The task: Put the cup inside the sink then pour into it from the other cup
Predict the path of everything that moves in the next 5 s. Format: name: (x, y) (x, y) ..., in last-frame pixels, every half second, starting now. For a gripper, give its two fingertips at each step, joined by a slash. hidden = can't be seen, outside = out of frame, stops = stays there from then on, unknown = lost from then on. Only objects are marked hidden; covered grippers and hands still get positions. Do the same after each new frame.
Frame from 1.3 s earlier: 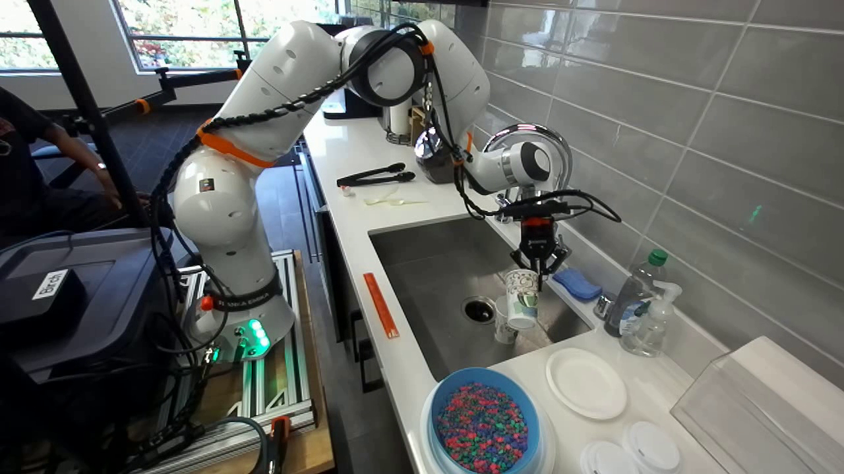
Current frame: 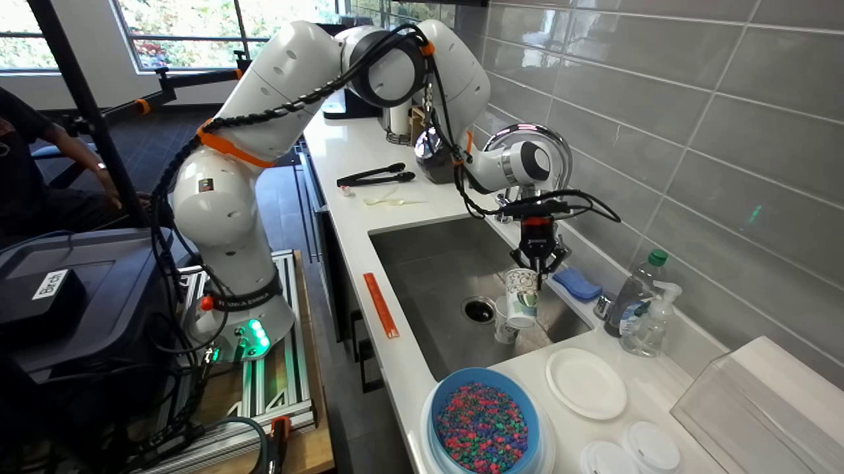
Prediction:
large patterned paper cup: (522, 299) (523, 299) (525, 300) (527, 301) (528, 302) (532, 302) (538, 304) (548, 306) (556, 310) (559, 316) (561, 323)
gripper: (541, 290)/(539, 290) (541, 292)/(539, 292) (546, 293)/(545, 293) (546, 296)/(545, 296) (548, 295)/(546, 295) (550, 297)/(549, 297) (559, 300)/(558, 299) (570, 301)/(568, 300) (577, 306)/(575, 306) (578, 317)/(577, 316) (579, 327)/(578, 326)

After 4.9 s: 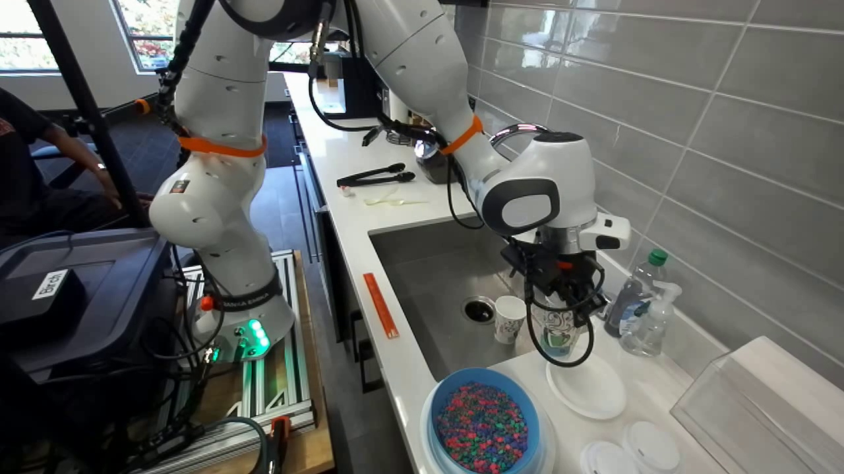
large patterned paper cup: (561, 321) (563, 326) (567, 331) (572, 336) (576, 342) (577, 347) (579, 352) (580, 357) stops
gripper: (579, 325)/(578, 324) (582, 331)/(581, 330) (583, 335)/(582, 334) (585, 341)/(584, 340) (587, 348)/(586, 347) (588, 355)/(588, 353) (590, 365)/(585, 351) (598, 370)/(585, 335) (608, 366)/(591, 327) (600, 338)/(581, 304) (569, 309)/(551, 277)

